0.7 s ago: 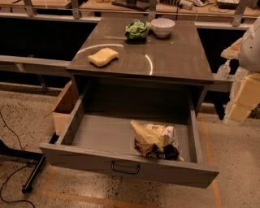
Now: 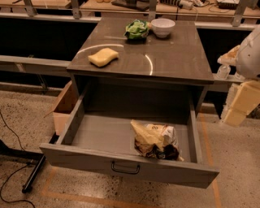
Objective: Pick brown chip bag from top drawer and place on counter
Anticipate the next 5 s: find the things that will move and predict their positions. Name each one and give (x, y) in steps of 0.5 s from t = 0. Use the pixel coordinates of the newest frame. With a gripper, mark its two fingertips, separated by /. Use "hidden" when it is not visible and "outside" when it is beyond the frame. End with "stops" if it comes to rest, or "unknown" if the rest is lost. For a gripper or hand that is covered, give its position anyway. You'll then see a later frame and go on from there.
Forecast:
brown chip bag: (156, 142) (156, 142) (156, 142) (156, 142) (157, 142) (157, 142) (160, 137) (165, 126) (171, 108) (174, 86) (174, 70)
robot gripper: (218, 61)/(224, 125) (199, 79)/(206, 142) (179, 97)/(188, 158) (167, 107)/(173, 164) (160, 117)/(164, 162) (156, 127)/(156, 155) (157, 124)/(155, 141) (161, 112)/(158, 123) (166, 92)/(162, 102) (168, 70)/(165, 81) (170, 50)/(167, 61)

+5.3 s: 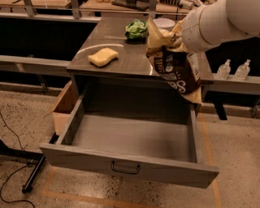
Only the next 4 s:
brown chip bag: (174, 61) (173, 45) (169, 41) (163, 44) (156, 46) (151, 46) stops
robot gripper: (170, 37)/(167, 48) (166, 22)/(165, 34) (161, 17)/(160, 29) (154, 24)/(154, 35) (144, 31)/(145, 40) (138, 34)/(139, 43) (135, 35)/(136, 45) (143, 26)/(145, 53) (160, 11)/(158, 63)

